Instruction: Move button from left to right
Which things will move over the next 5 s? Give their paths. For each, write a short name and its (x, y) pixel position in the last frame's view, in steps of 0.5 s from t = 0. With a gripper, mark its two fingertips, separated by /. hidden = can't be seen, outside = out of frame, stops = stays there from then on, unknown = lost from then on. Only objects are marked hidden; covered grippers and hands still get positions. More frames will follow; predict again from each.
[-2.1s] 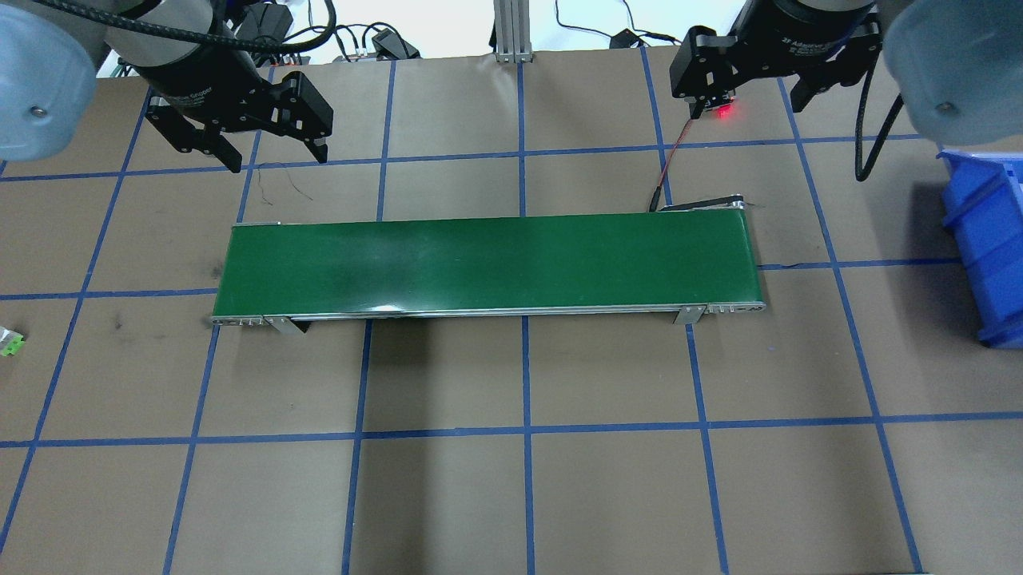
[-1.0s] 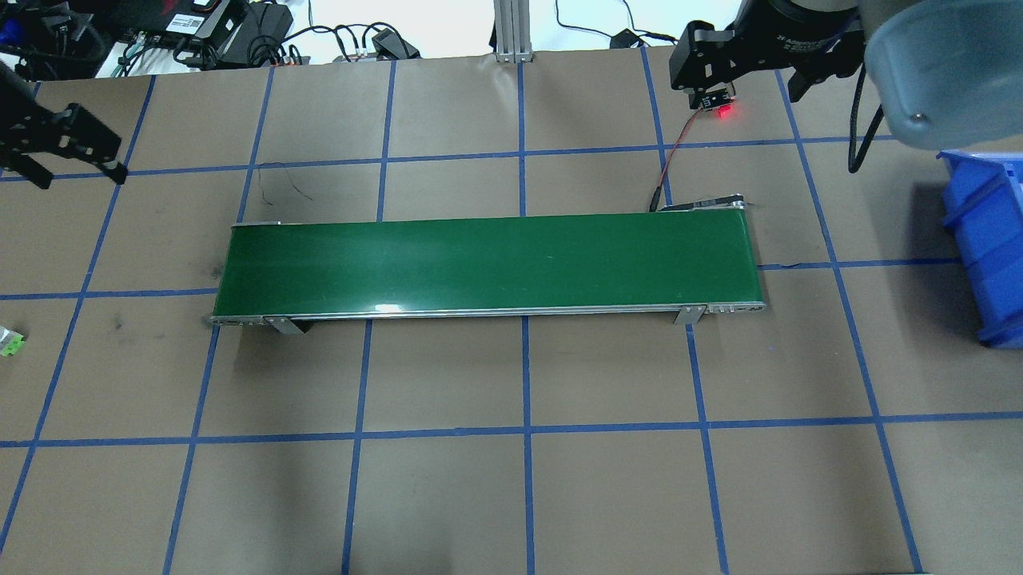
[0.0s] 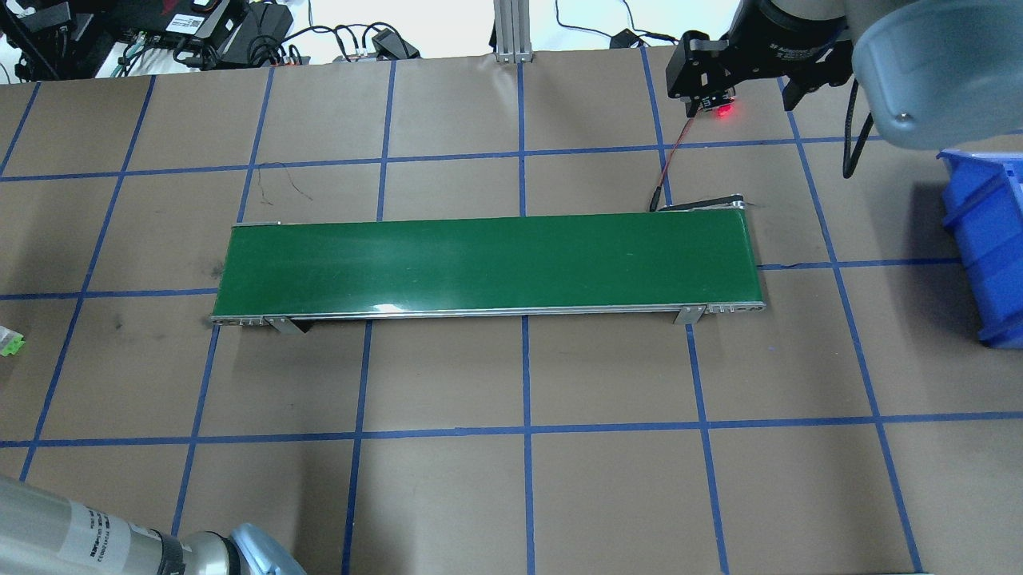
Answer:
green push button: (8, 342) (8, 342) (8, 342) (8, 342) (8, 342) (6, 339) (0, 310) (15, 240) (153, 189) (238, 235) (250, 248)
left gripper: outside outside outside outside outside outside outside outside (142, 189)/(170, 192) (227, 235)/(254, 235) (237, 247)/(264, 248)

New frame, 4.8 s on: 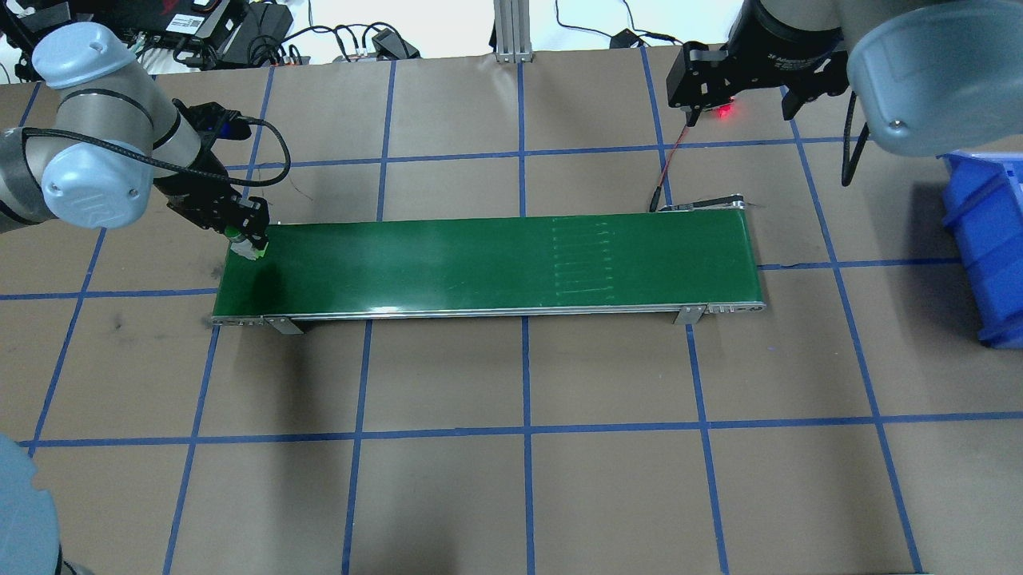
green push button: (246, 244) (256, 254) (287, 252) (328, 250) (368, 248) (408, 248) (450, 246) (491, 245) (532, 243) (574, 243) (616, 241)
left gripper: (233, 244)/(261, 244) (243, 252)/(269, 254) (227, 247)/(283, 247) (167, 239)/(243, 233) (118, 220)/(207, 213) (108, 208)/(200, 200) (134, 209)/(223, 193) stops
right gripper: (691, 126)/(786, 120) (691, 126)/(786, 120) (691, 126)/(786, 120) (691, 130)/(786, 123) (694, 132)/(785, 127) (673, 142)/(752, 145) (630, 159)/(699, 170) (590, 178)/(655, 194) (570, 188)/(633, 204) (571, 204)/(630, 220) (589, 229)/(647, 240)

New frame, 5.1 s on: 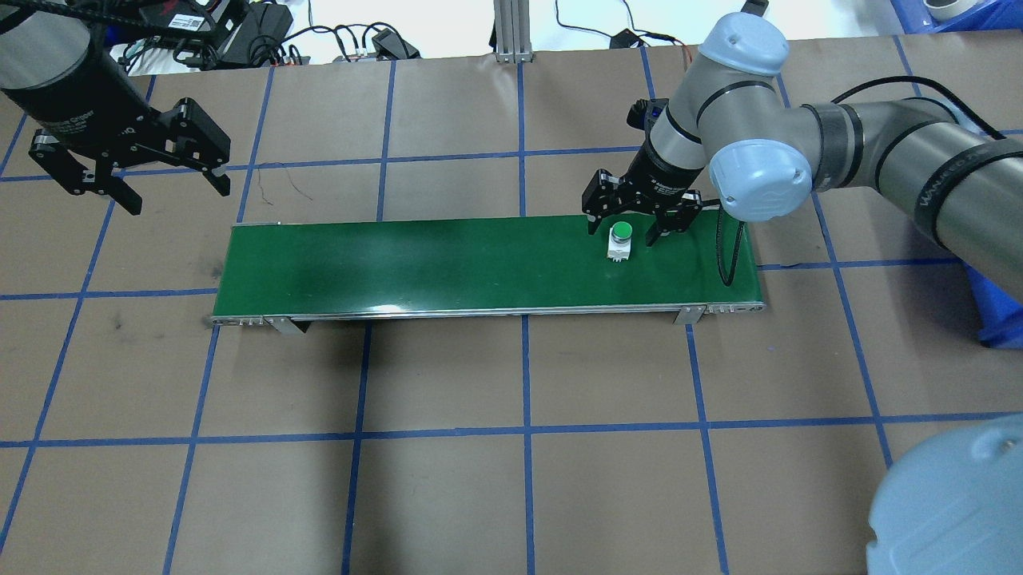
green push button: (620, 241) (643, 242) (694, 196) (833, 153) hidden hidden hidden hidden hidden hidden hidden
right gripper: (591, 232)/(649, 243) (629, 244)/(658, 244) (677, 200)/(710, 198) (812, 157)/(849, 153) outside outside outside outside outside outside outside

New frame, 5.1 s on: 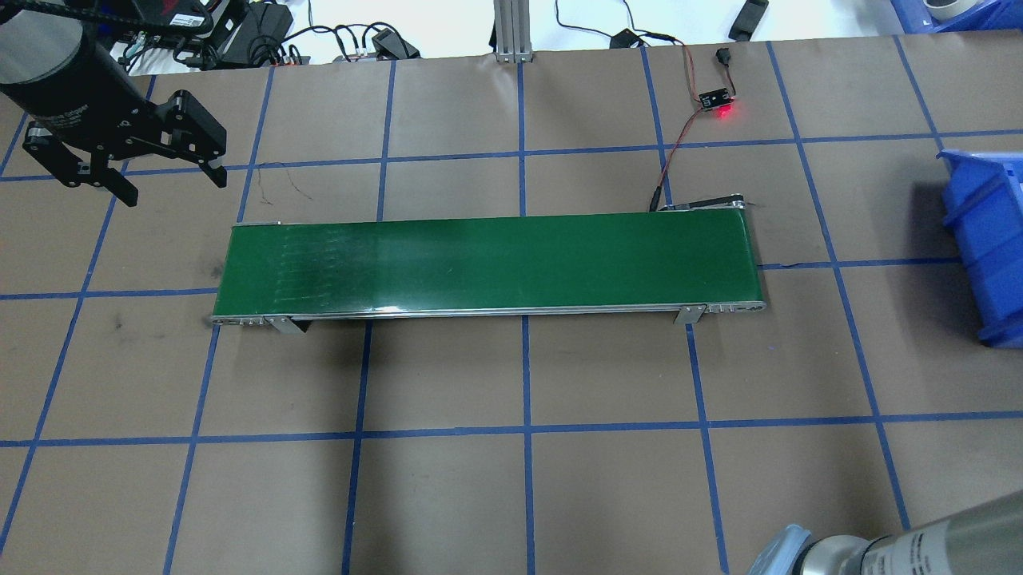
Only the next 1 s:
right gripper: outside (932, 147)/(1017, 147) (745, 134)/(838, 136)

